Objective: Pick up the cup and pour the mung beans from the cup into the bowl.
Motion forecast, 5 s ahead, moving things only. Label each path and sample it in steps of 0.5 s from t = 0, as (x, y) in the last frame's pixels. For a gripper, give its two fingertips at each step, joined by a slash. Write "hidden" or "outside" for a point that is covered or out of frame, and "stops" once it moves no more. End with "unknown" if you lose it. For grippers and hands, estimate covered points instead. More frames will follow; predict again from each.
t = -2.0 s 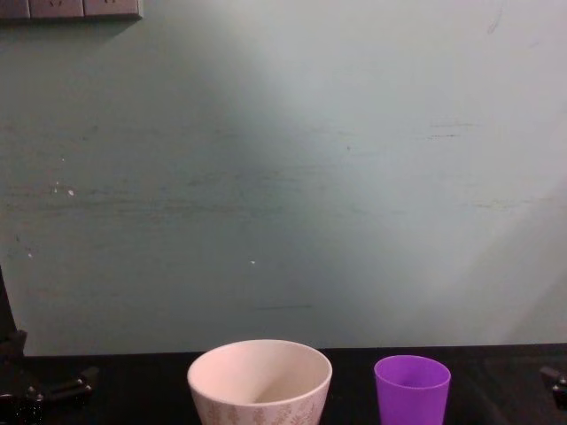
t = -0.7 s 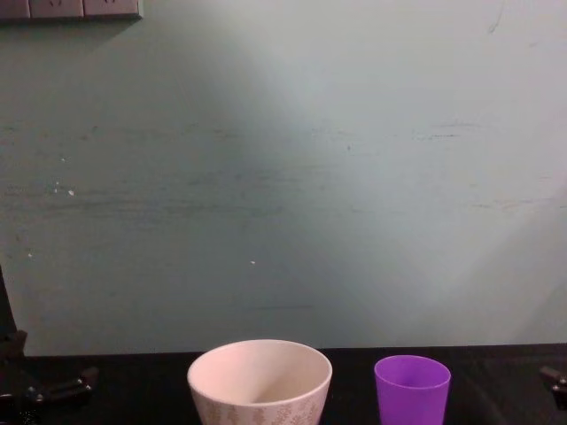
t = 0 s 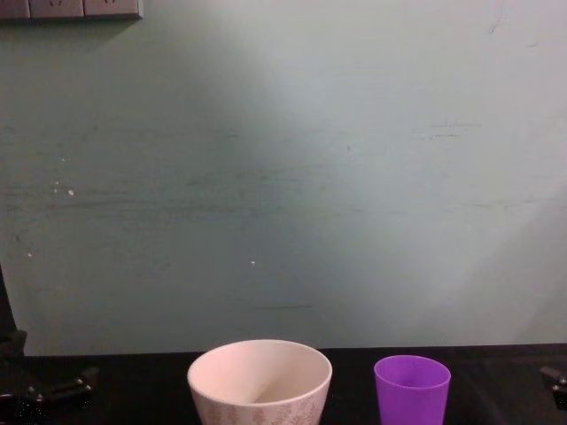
robot's right gripper: (548, 378)/outside (548, 378)/outside (548, 378)/outside (548, 378)/outside (539, 387)/outside (470, 423)/(530, 378) (402, 422)/(461, 386) (375, 408)/(434, 379) (362, 396)/(420, 371) (359, 399)/(417, 373) (364, 399)/(422, 374)

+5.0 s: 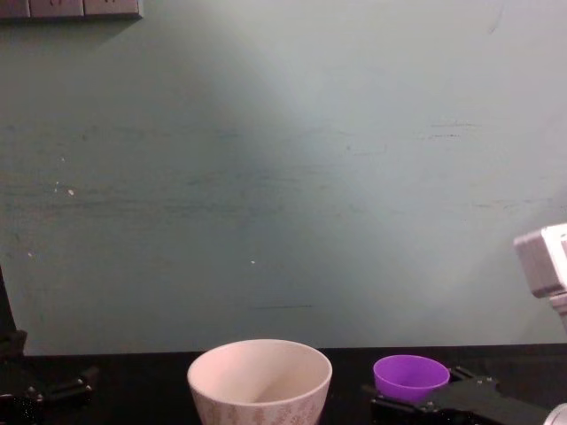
purple plastic cup: (410, 411) (404, 405) (429, 314) stops
robot's right gripper: (364, 399)/(422, 374) (367, 386)/(411, 367) (388, 297)/(433, 283) stops

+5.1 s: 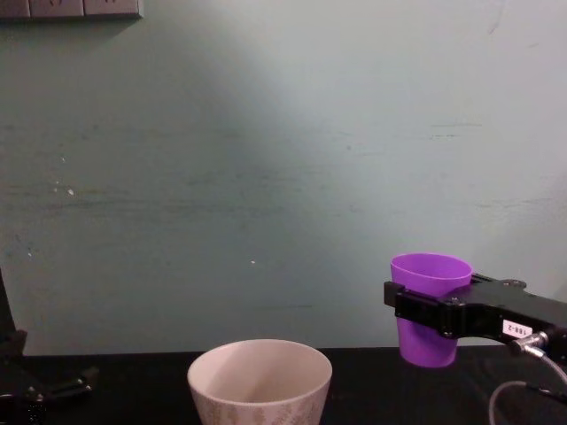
purple plastic cup: (430, 310) (424, 307) (418, 304) (395, 302) (366, 300) (343, 301) (328, 304) (317, 310) (310, 314) (303, 315) (298, 315)
robot's right gripper: (389, 294)/(434, 280) (389, 294)/(434, 280) (379, 294)/(423, 274) (358, 304)/(399, 272) (332, 311)/(363, 266) (316, 323)/(333, 269) (303, 326)/(313, 269) (299, 336)/(301, 278) (297, 339)/(292, 281) (289, 344)/(280, 286) (281, 344)/(269, 286)

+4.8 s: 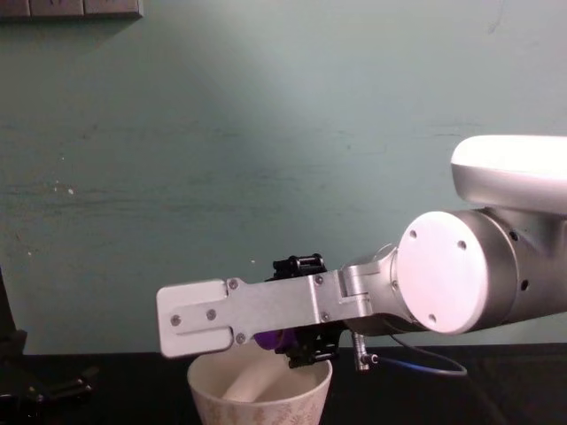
purple plastic cup: (299, 315) (296, 315) (294, 315) (292, 315) (290, 315) (287, 314) (286, 312) (284, 310) (283, 303) (291, 290) (304, 273)
robot's right gripper: (283, 344)/(272, 286) (283, 346)/(270, 289) (288, 347)/(272, 290) (289, 346)/(272, 290) (285, 348)/(267, 292) (283, 349)/(265, 293) (284, 347)/(265, 291) (285, 347)/(262, 292) (288, 336)/(258, 286) (300, 330)/(260, 288) (292, 314)/(269, 260)

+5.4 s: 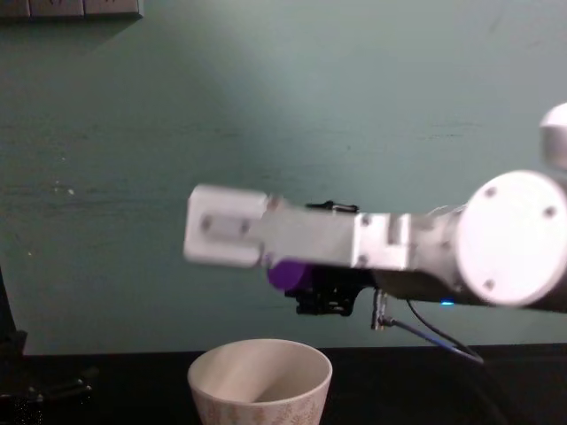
purple plastic cup: (315, 259) (355, 272) (390, 305) (407, 341) (414, 366) (416, 384) (415, 400) (415, 410) (419, 413) stops
robot's right gripper: (296, 288)/(303, 228) (321, 281)/(354, 235) (357, 304)/(399, 280) (371, 330)/(414, 317) (372, 354)/(415, 337) (382, 375)/(426, 357) (378, 382)/(421, 364) (367, 384)/(426, 361) (391, 298)/(452, 280) (462, 293)/(525, 278) (470, 346)/(534, 330)

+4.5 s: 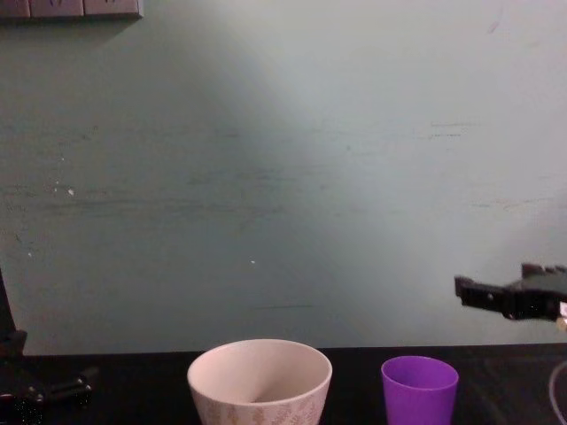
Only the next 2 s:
robot's right gripper: (462, 293)/(525, 278) (470, 346)/(534, 330) stops

